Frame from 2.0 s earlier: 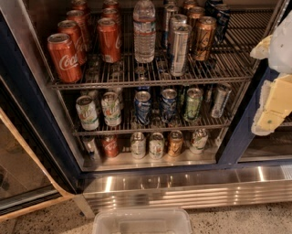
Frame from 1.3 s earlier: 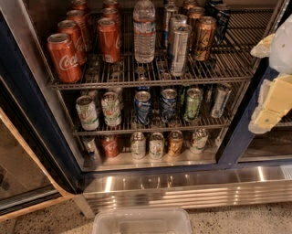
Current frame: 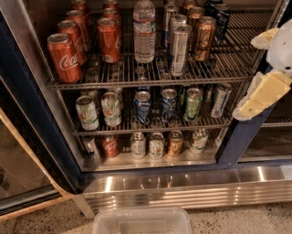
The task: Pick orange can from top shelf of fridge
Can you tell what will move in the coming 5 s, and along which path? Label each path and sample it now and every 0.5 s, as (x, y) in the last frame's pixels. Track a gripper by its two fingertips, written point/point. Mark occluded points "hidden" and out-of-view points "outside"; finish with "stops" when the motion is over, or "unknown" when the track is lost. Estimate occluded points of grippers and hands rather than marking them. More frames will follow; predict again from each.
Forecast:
robot gripper: (236, 117)/(252, 42) (218, 117)/(246, 44) (205, 106)/(241, 32) (200, 104)/(240, 36) (187, 93)/(233, 34) (185, 91)/(235, 34) (181, 85)/(235, 36) (180, 82)/(238, 40) (181, 77)/(240, 40) (182, 73)/(243, 37) (185, 67)/(248, 35)

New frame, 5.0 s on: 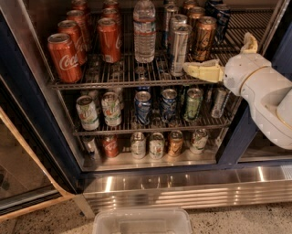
robot gripper: (185, 67)/(248, 35) (191, 63)/(250, 35) (197, 60)/(252, 35) (197, 53)/(247, 31) (192, 49)/(239, 27) (191, 48)/(232, 28) (195, 48)/(228, 32) (198, 47)/(229, 33) (194, 42)/(225, 29) (193, 42)/(223, 28) (192, 41)/(221, 28)

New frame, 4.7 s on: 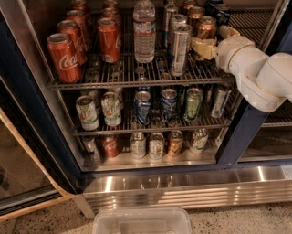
orange can: (203, 39) (203, 39) (203, 39) (203, 39) (203, 39) (205, 39) (215, 40) (226, 40) (226, 38) (224, 40) (224, 44)
robot gripper: (192, 42)/(222, 28) (191, 40)/(220, 28) (191, 39)/(218, 27) (191, 38)/(217, 28) (191, 38)/(217, 28) (193, 37)/(218, 28) (202, 38)/(229, 29) (212, 37)/(241, 29) (211, 35)/(243, 26) (209, 36)/(244, 27) (208, 40)/(245, 30)

